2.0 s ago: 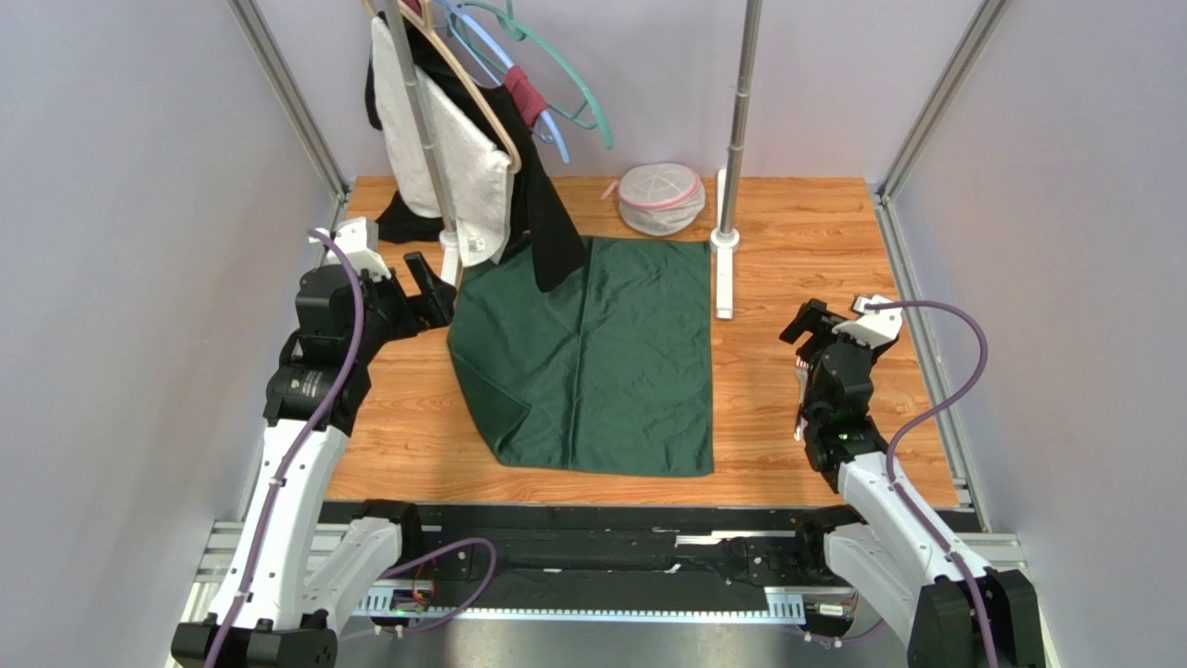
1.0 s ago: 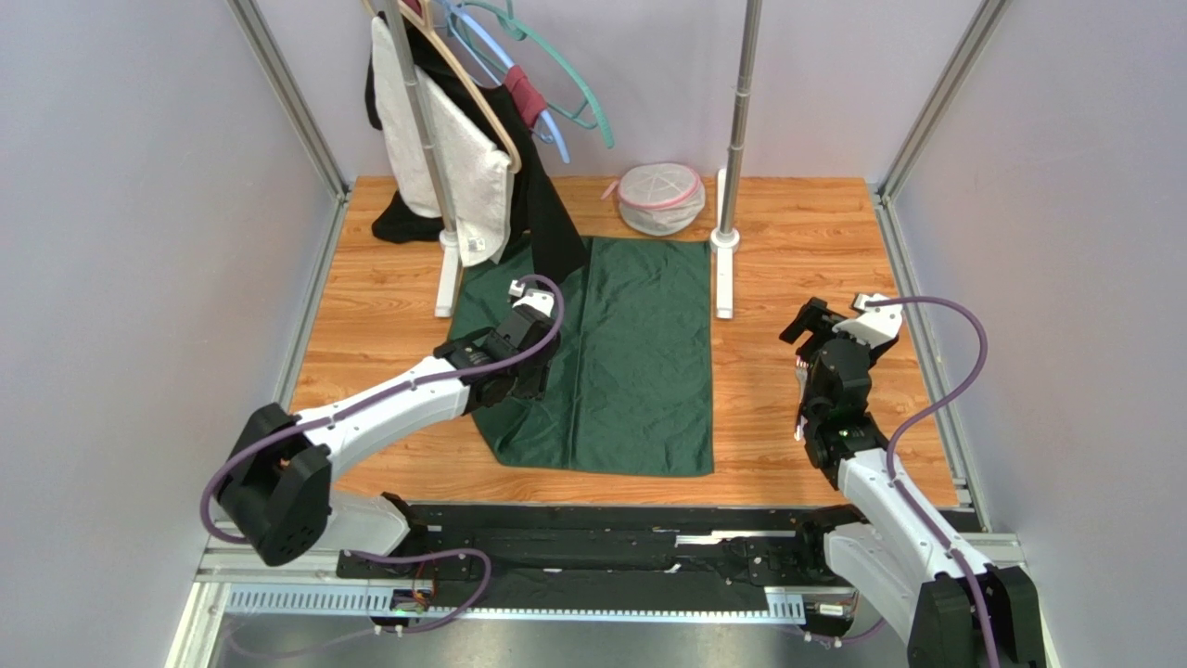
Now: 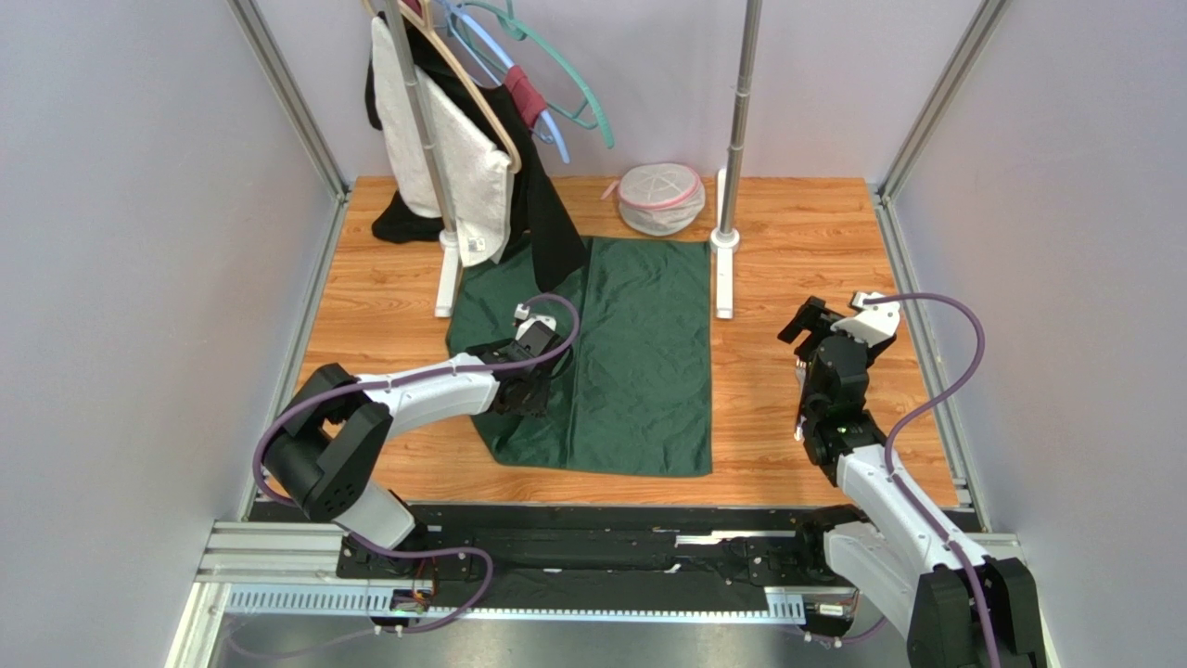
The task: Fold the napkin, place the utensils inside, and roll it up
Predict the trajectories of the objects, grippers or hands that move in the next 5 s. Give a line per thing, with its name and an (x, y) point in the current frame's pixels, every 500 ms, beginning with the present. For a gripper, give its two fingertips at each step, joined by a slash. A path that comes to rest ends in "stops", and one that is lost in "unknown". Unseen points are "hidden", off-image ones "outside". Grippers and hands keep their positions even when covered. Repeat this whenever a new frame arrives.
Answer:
left gripper: (521, 408)/(542, 412) (519, 410)/(532, 412) (521, 407)/(531, 409) (519, 410)/(529, 412) (516, 411)/(525, 413) (478, 429)/(485, 433) (445, 441)/(452, 447) (411, 390)/(458, 437) (590, 366)/(593, 409) (672, 459)/(695, 462) (698, 489)/(724, 477)
right gripper: (781, 336)/(814, 299) (779, 334)/(812, 297) (779, 334)/(812, 295) (779, 334)/(812, 295) (779, 334)/(812, 295) (779, 334)/(812, 295) (779, 334)/(812, 295) (778, 334)/(812, 293) (780, 332)/(815, 292) (801, 329)/(845, 293) (811, 328)/(858, 293)

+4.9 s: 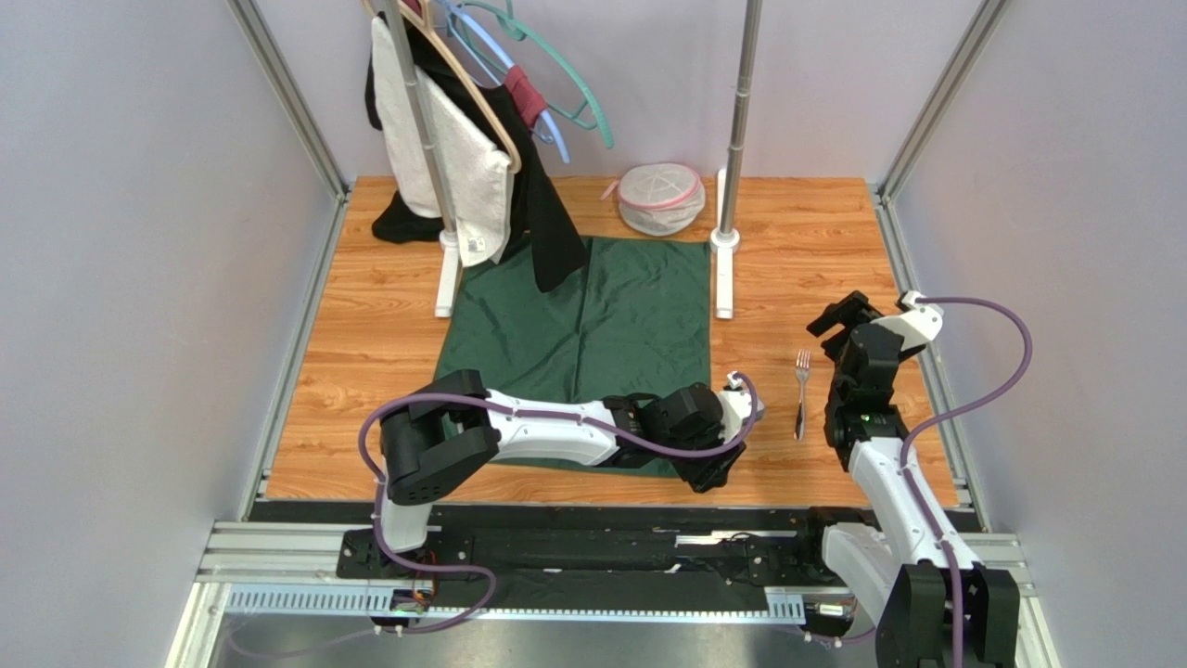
dark green napkin: (579, 356) (579, 356) (580, 356) (584, 353) (581, 360) (581, 376) (569, 376) (554, 365) (542, 356) stops
left gripper: (699, 490)/(727, 479) (694, 486)/(716, 471) (702, 476)/(712, 468) (716, 468)/(722, 463) (701, 482)/(709, 476) (702, 485)/(711, 479) (658, 422)/(667, 417) (587, 362)/(597, 358) (526, 322)/(535, 319) (492, 293)/(501, 292) (479, 274)/(488, 272)

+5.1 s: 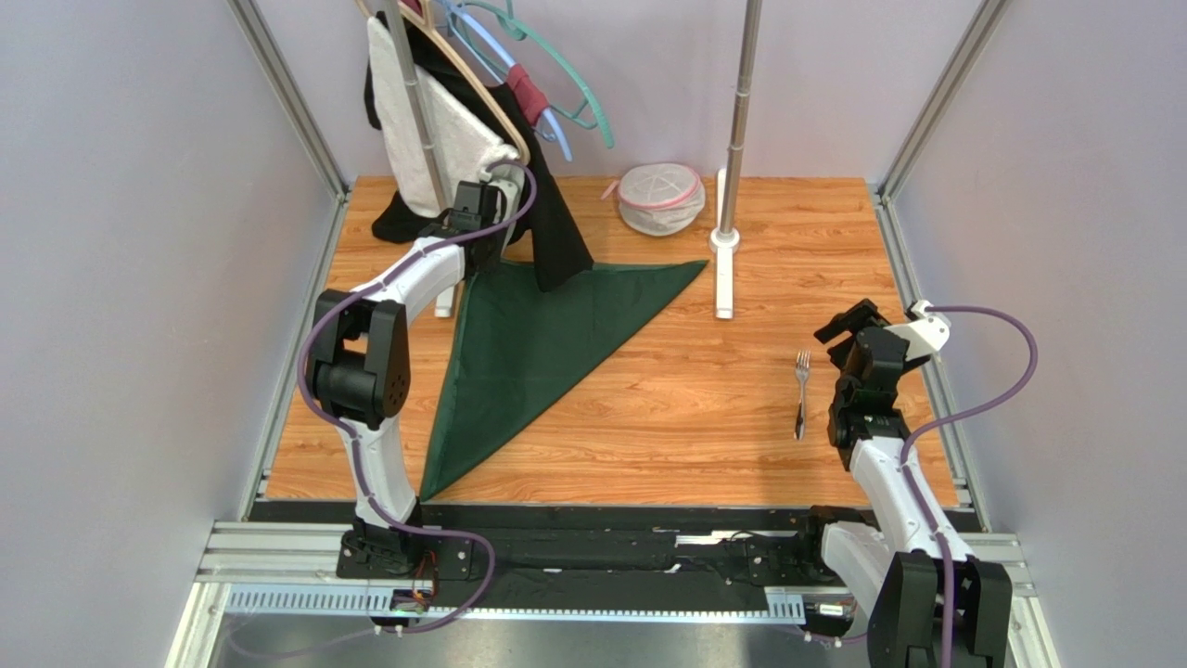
silver fork: (801, 395) (801, 395) (801, 395) (801, 395) (801, 395) (801, 395) (801, 395) (801, 395) (801, 395) (787, 394) (693, 349)
left gripper: (477, 271)/(486, 269) (477, 269)/(486, 267) (475, 265)/(484, 264) (473, 264)/(482, 262) (473, 262)/(484, 260) (473, 260)/(502, 260) (494, 313)/(524, 313) (503, 302)/(518, 324) (488, 262)/(490, 315) (484, 267)/(484, 323) (486, 273)/(486, 329)
right gripper: (816, 334)/(866, 301) (816, 336)/(866, 301) (814, 336)/(864, 302) (814, 336)/(864, 302) (812, 338)/(863, 302) (811, 338)/(861, 302) (805, 334)/(843, 316) (797, 353)/(831, 353) (788, 378)/(821, 387) (780, 385)/(801, 391) (691, 342)/(704, 346)

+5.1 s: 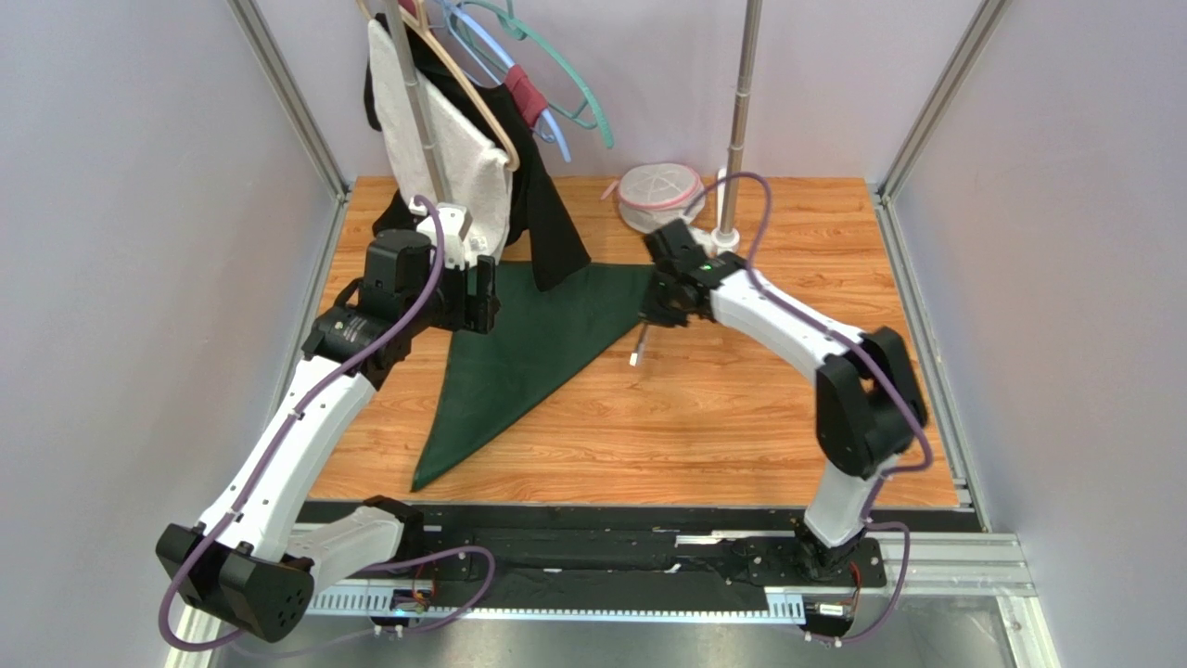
silver fork: (645, 325) (548, 339) (555, 349) (561, 359) stops
right gripper: (644, 317)/(657, 321) (546, 328)/(559, 332) (555, 339)/(566, 345) (561, 351)/(572, 359) (564, 353)/(576, 363) (569, 348)/(589, 364) (611, 315)/(636, 340) (701, 277)/(720, 299) (692, 264)/(712, 285) stops

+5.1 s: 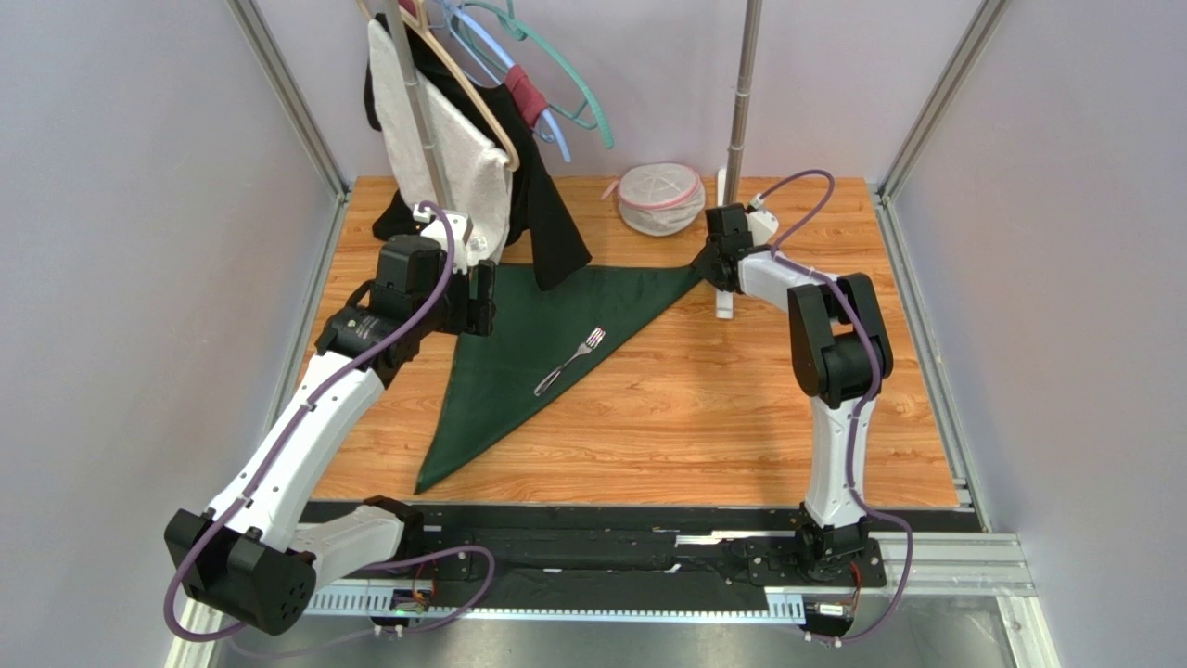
dark green napkin: (538, 345) (540, 343) (551, 338) (560, 332) (554, 335) (543, 340) stops
silver fork: (569, 362) (573, 360) (586, 353) (597, 347) (597, 347) (597, 347) (597, 347) (597, 347) (597, 347) hidden hidden
left gripper: (488, 278)/(486, 332) (488, 278)/(486, 332) (489, 278)/(487, 333) (490, 278)/(488, 334) (490, 278)/(488, 334) (492, 278)/(490, 334) (492, 278)/(490, 334) (492, 278)/(490, 334) (492, 278)/(490, 334) (489, 278)/(487, 333) (449, 266)/(456, 323)
right gripper: (699, 265)/(710, 278) (701, 265)/(709, 273) (708, 251)/(716, 258) (703, 243)/(711, 250) (635, 275)/(642, 282) (586, 308)/(591, 315) (562, 327)/(567, 334) (550, 338)/(556, 345) (545, 353)/(552, 360) (545, 370)/(556, 381) (524, 398)/(543, 415)

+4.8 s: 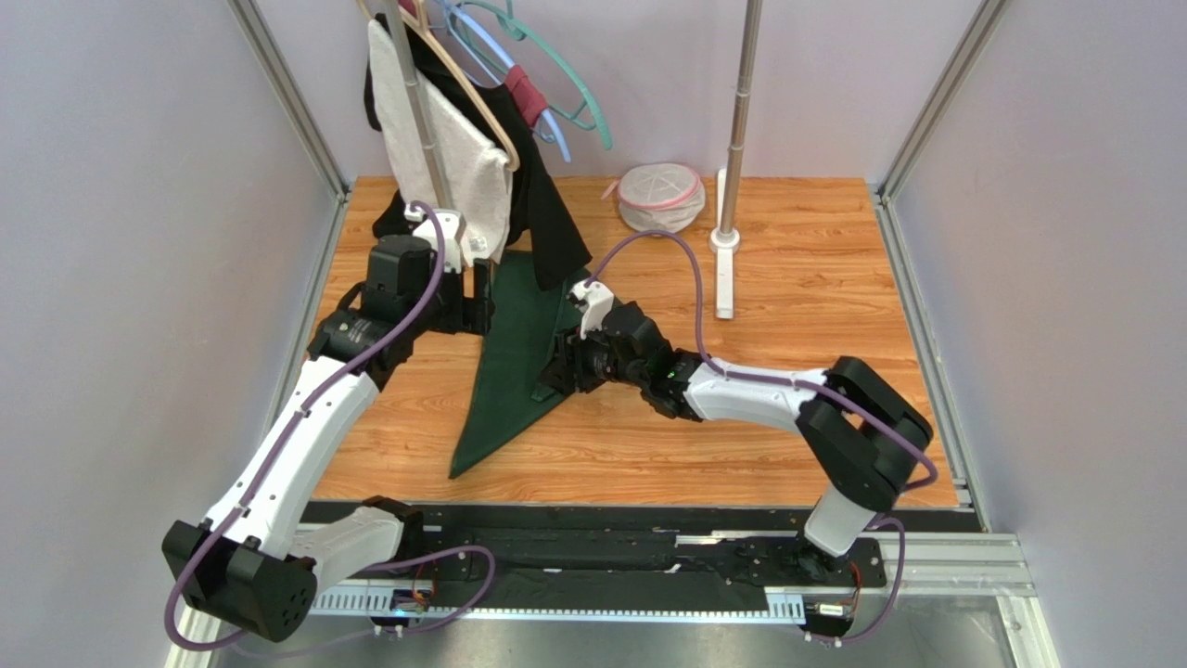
dark green napkin: (540, 345) (540, 345) (540, 345) (540, 345) (540, 345) (540, 347) (546, 340) (552, 333) (554, 329) stops
left gripper: (484, 276)/(482, 332) (372, 243)/(401, 303) (350, 236)/(385, 298) (355, 236)/(390, 297) (356, 236)/(392, 297) (356, 236)/(393, 297) (356, 236)/(393, 297) stops
right gripper: (543, 377)/(562, 393) (481, 444)/(502, 462) (450, 465)/(459, 494) (447, 462)/(454, 485) (446, 470)/(453, 481) (448, 473)/(454, 481) (481, 443)/(488, 450) (543, 340)/(551, 346) (573, 318)/(580, 322) (599, 307)/(606, 311) (606, 306)/(614, 310)

